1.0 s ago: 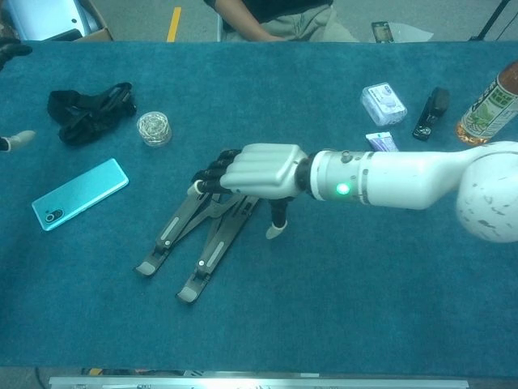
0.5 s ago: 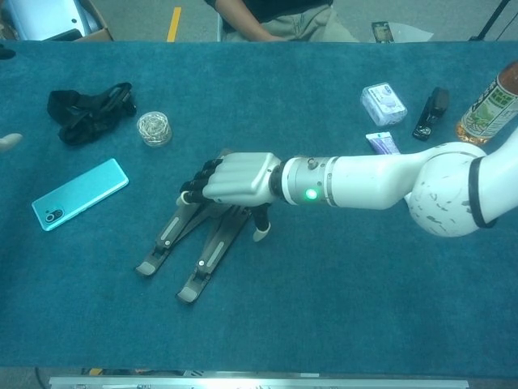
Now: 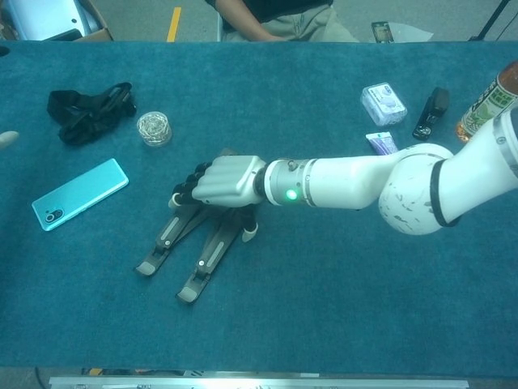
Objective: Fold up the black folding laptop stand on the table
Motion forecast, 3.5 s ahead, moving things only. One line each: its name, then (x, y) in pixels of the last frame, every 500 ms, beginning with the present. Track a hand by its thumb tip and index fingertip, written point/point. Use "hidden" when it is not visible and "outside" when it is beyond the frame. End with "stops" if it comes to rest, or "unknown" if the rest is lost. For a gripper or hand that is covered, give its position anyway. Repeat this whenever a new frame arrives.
right robot hand: (245, 239)/(171, 206) (240, 240)/(168, 203) (237, 240)/(165, 201) (231, 238)/(162, 198) (229, 229)/(163, 187) (260, 189)/(203, 130) (360, 154)/(324, 73) (469, 153)/(453, 55)

